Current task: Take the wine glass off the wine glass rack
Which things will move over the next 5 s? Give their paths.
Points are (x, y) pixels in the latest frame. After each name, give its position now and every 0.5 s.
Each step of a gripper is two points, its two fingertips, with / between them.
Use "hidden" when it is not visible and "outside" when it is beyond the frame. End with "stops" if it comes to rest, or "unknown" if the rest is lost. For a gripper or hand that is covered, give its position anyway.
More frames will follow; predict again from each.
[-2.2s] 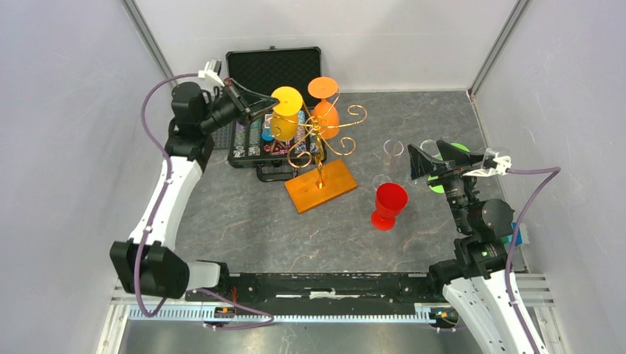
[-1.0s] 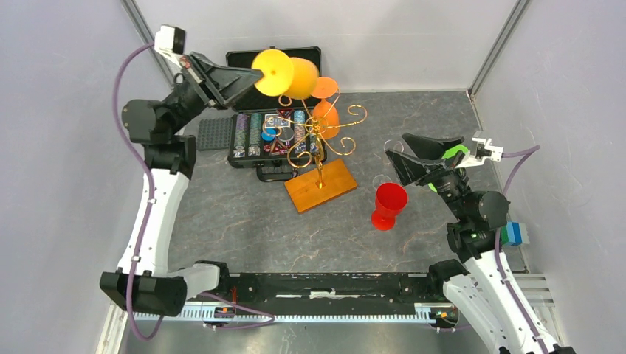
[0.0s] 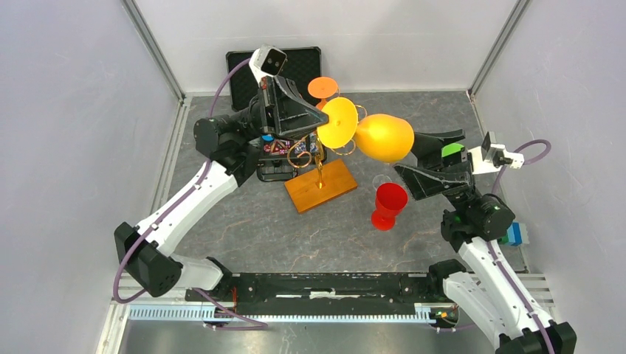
yellow wine glass: (371, 133) (382, 138) (400, 129) (453, 79) (446, 149) (450, 174) (436, 199) (431, 206) (425, 211) stops
robot's left gripper: (329, 116)/(329, 116) (341, 122)/(341, 122) (354, 125)/(338, 118) (323, 107)/(328, 108) (298, 110)/(319, 111) (286, 111)/(310, 114) (282, 112)/(308, 115) (283, 112)/(308, 115) (284, 112)/(310, 114) (288, 98)/(314, 98) (307, 92)/(323, 86)
robot's right gripper: (396, 161)/(400, 131) (404, 167)/(403, 152) (405, 162)/(405, 162) (444, 100)/(444, 100) (438, 159)/(438, 159) (444, 182)/(444, 182) (428, 202)/(428, 202) (420, 210)/(420, 210) (414, 214)/(420, 212) (410, 183)/(424, 179) (406, 170)/(421, 167)

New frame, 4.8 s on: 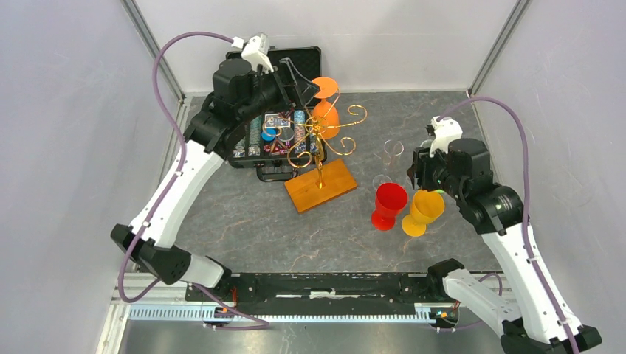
orange wine glass: (325, 109) (325, 109) (326, 108) (324, 107) (321, 102) (325, 94) (325, 98) (319, 100) (310, 89) (318, 74) (336, 71)
robot's left gripper: (298, 91)/(319, 88) (305, 92)/(321, 84) (315, 90)/(323, 83) (319, 89)/(320, 88) (317, 86)/(317, 86) (323, 78)/(323, 78) (332, 91)/(332, 91) (315, 83)/(315, 83) (307, 77)/(307, 77) (315, 66)/(315, 66) (320, 61)/(320, 61)
robot's right gripper: (409, 170)/(424, 167) (406, 170)/(421, 166) (407, 170)/(421, 167) (407, 171)/(422, 168) (407, 171)/(422, 167) (406, 171)/(422, 167) (406, 170)/(422, 167) (403, 169)/(422, 165) (403, 167)/(425, 162) (395, 169)/(423, 159) (386, 153)/(410, 142)

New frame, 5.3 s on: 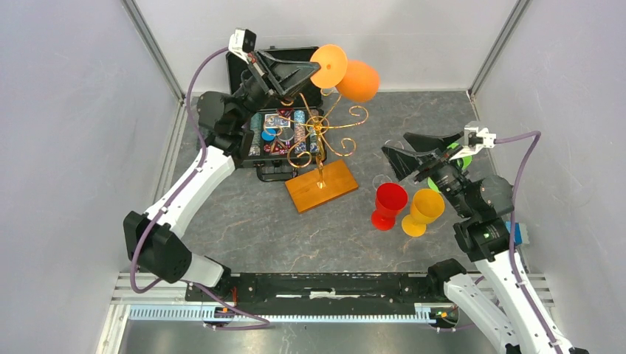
orange wine glass: (347, 75) (350, 96) (362, 106) (373, 103) (446, 67) (493, 121) (505, 169) (475, 200) (457, 212) (460, 205) (462, 205)
robot's left gripper: (319, 64)/(319, 64) (305, 79)/(305, 79) (313, 86)/(313, 86) (329, 92)/(299, 78) (335, 97)/(319, 85) (305, 102)/(307, 103) (282, 109)/(296, 113) (276, 111)/(291, 114) stops
robot's right gripper: (384, 144)/(404, 133) (381, 139)/(389, 119) (384, 136)/(384, 123) (389, 132)/(389, 132) (440, 88)/(440, 88) (476, 130)/(476, 130) (489, 167)/(489, 167) (458, 206)/(458, 206) (444, 219)/(444, 219) (447, 211)/(448, 211) (450, 207)/(450, 207)

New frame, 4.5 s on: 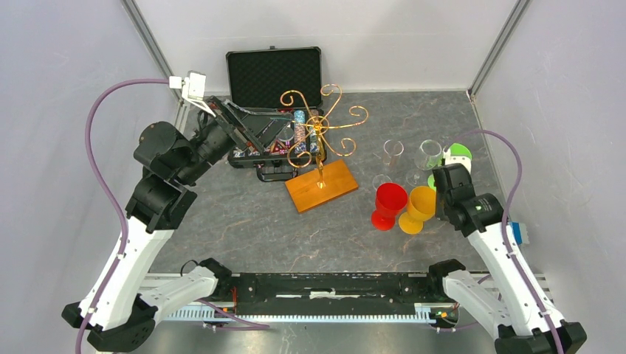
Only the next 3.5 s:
robot's left gripper: (275, 110)/(291, 114) (271, 111)/(288, 115) (265, 114)/(285, 119) (266, 115)/(286, 120) (263, 116)/(284, 120) (234, 126)/(261, 125) (206, 175)/(233, 180) (197, 183)/(225, 188)
robot's right gripper: (448, 210)/(448, 210) (449, 207)/(449, 207) (454, 201)/(454, 201) (452, 193)/(452, 193) (449, 193)/(455, 194) (459, 160)/(472, 163) (506, 159)/(533, 170) (535, 184)/(561, 202)

